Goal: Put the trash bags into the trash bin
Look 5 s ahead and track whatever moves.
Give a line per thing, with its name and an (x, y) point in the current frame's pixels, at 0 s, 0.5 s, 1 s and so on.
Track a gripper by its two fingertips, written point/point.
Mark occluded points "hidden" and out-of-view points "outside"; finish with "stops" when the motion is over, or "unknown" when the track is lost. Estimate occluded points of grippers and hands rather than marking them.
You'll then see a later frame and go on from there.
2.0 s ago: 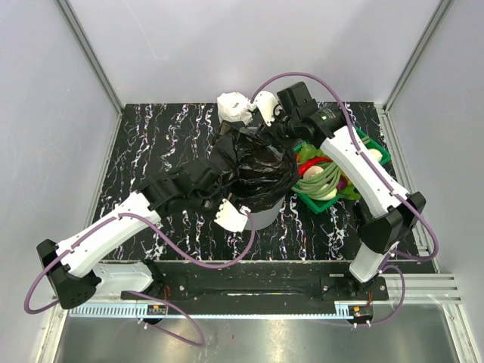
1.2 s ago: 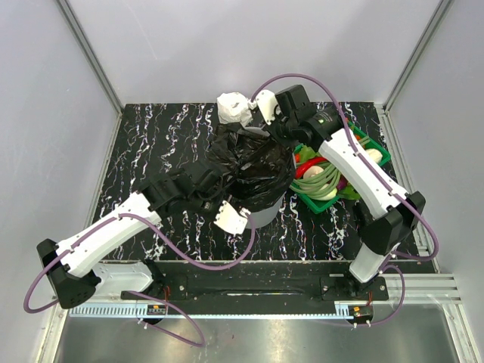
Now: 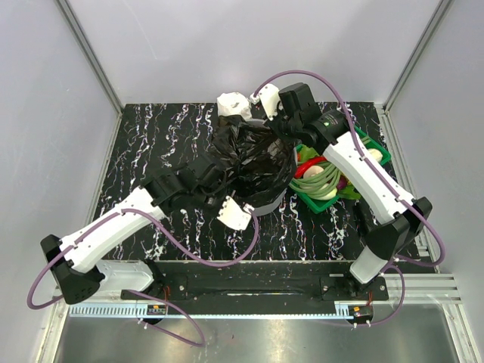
black trash bag: (252, 162) (250, 163) (248, 169) (247, 181) (247, 182) (247, 182) (247, 182) (246, 182) (246, 181) stops
grey trash bin: (256, 168) (254, 167) (251, 176) (248, 191) stops
robot's left gripper: (224, 198)/(222, 201) (221, 197)/(221, 197) (213, 189)/(213, 189) (213, 187)/(212, 188) (211, 190)/(211, 191) stops
robot's right gripper: (279, 131)/(281, 129) (278, 129)/(278, 129) (273, 142)/(273, 142) (271, 157)/(273, 155) (271, 147)/(272, 147) (269, 151)/(273, 147) (271, 151)/(271, 150) (270, 149)/(270, 149) (271, 146)/(271, 146) (272, 144)/(272, 144) (276, 134)/(276, 134)

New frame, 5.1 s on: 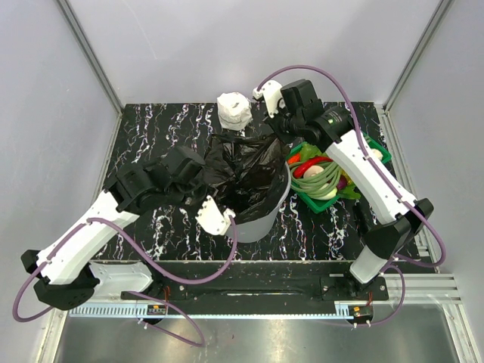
grey trash bin: (248, 190) (248, 190) (248, 190) (248, 190) (248, 190) (248, 190) (248, 190) (246, 188) (243, 184) stops
robot's left gripper: (208, 192)/(207, 193) (206, 193)/(204, 196) (212, 210)/(209, 215) (237, 208)/(232, 222) (268, 202)/(265, 219) (274, 208)/(274, 209) (284, 221)/(284, 221) (284, 234)/(284, 234) (269, 234)/(268, 239) (266, 222)/(257, 255) (229, 190)/(230, 223)
robot's right gripper: (277, 133)/(277, 133) (282, 144)/(282, 144) (284, 151)/(284, 151) (285, 151)/(285, 151) (285, 151)/(285, 151) (287, 153)/(287, 153) (289, 152)/(289, 152) (290, 153)/(290, 153) (288, 155)/(288, 155) (286, 156)/(286, 156) (285, 158)/(285, 158)

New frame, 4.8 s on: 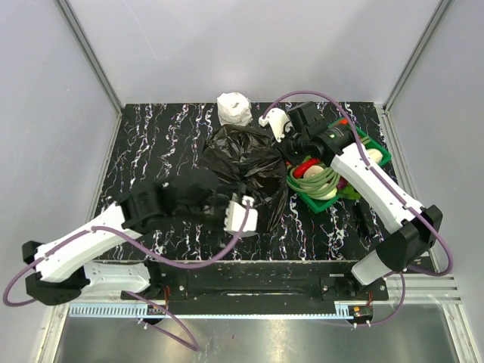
robot's left gripper: (243, 203)/(239, 237) (202, 183)/(214, 211) (200, 183)/(214, 211) (196, 178)/(210, 208) (195, 187)/(208, 215) (199, 189)/(211, 216) (205, 197)/(210, 208) (208, 201)/(209, 205) (210, 204)/(210, 204) (210, 211)/(210, 211) (208, 214)/(208, 214)
robot's right gripper: (285, 157)/(285, 157) (282, 153)/(282, 153) (281, 154)/(281, 154) (286, 150)/(288, 148) (282, 133)/(291, 124) (256, 136)/(265, 125) (251, 133)/(260, 122) (249, 135)/(255, 127) (252, 130)/(252, 130) (254, 132)/(254, 132) (259, 147)/(259, 147)

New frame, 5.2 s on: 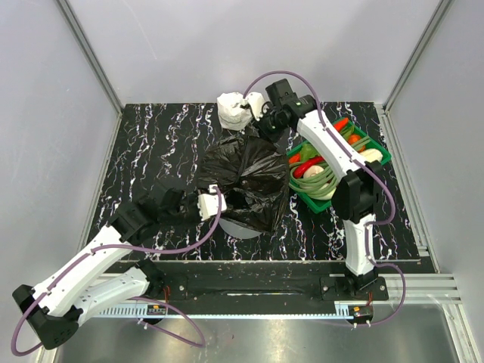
black trash bag: (244, 183) (244, 183) (244, 183) (243, 183) (242, 182) (243, 181) (244, 181) (243, 181) (241, 177) (241, 170) (242, 167)
grey trash bin: (244, 188) (244, 188) (244, 188) (244, 188) (244, 187) (244, 186) (244, 186) (244, 186) (243, 181) (244, 174) (245, 171)
robot's left gripper: (207, 211)/(209, 216) (200, 198)/(207, 228) (187, 193)/(197, 224) (180, 176)/(195, 201) (195, 179)/(205, 204) (201, 182)/(207, 197) (204, 189)/(204, 189) (199, 171)/(207, 197) (203, 169)/(210, 195) (200, 154)/(209, 180) (196, 143)/(204, 169)
robot's right gripper: (263, 142)/(263, 142) (291, 122)/(300, 112) (302, 159)/(318, 137) (298, 183)/(307, 158) (288, 181)/(293, 156) (287, 176)/(289, 166) (289, 171)/(289, 171) (292, 180)/(298, 157) (285, 181)/(291, 157) (279, 193)/(284, 173) (290, 170)/(302, 144)

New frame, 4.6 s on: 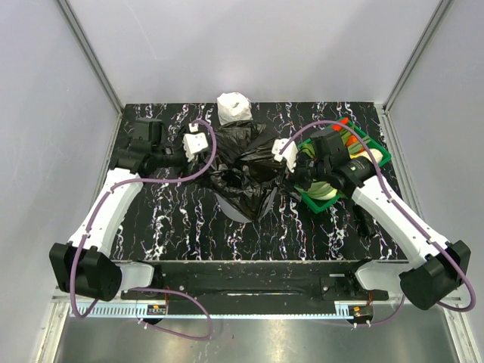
robot's left gripper: (200, 149)/(208, 174) (193, 142)/(202, 168) (192, 143)/(200, 170) (191, 142)/(199, 170) (192, 141)/(200, 168) (193, 147)/(199, 174) (201, 157)/(204, 170) (204, 170)/(204, 170) (201, 175)/(201, 175) (198, 173)/(198, 173) (197, 168)/(197, 168)
robot's right gripper: (279, 191)/(286, 170) (294, 164)/(305, 137) (287, 175)/(292, 149) (286, 167)/(289, 151) (289, 158)/(289, 158) (294, 158)/(294, 158) (293, 157)/(293, 157) (292, 163)/(292, 163) (294, 163)/(294, 163) stops

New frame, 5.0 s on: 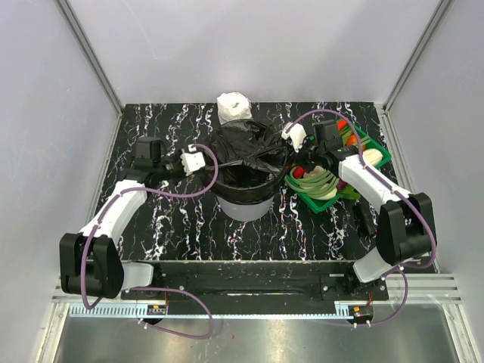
robot's left gripper: (197, 168)/(197, 168) (193, 176)/(193, 176) (192, 181)/(192, 181) (190, 183)/(190, 183) (189, 186)/(189, 186) (190, 190)/(190, 190) (190, 193)/(190, 193) (192, 194)/(192, 194) (191, 192)/(191, 192) stops
robot's right gripper: (296, 163)/(296, 163) (301, 170)/(301, 170) (301, 174)/(301, 174) (304, 178)/(304, 178) (304, 180)/(304, 180) (304, 181)/(304, 181) (304, 181)/(304, 181) (306, 180)/(306, 180) stops

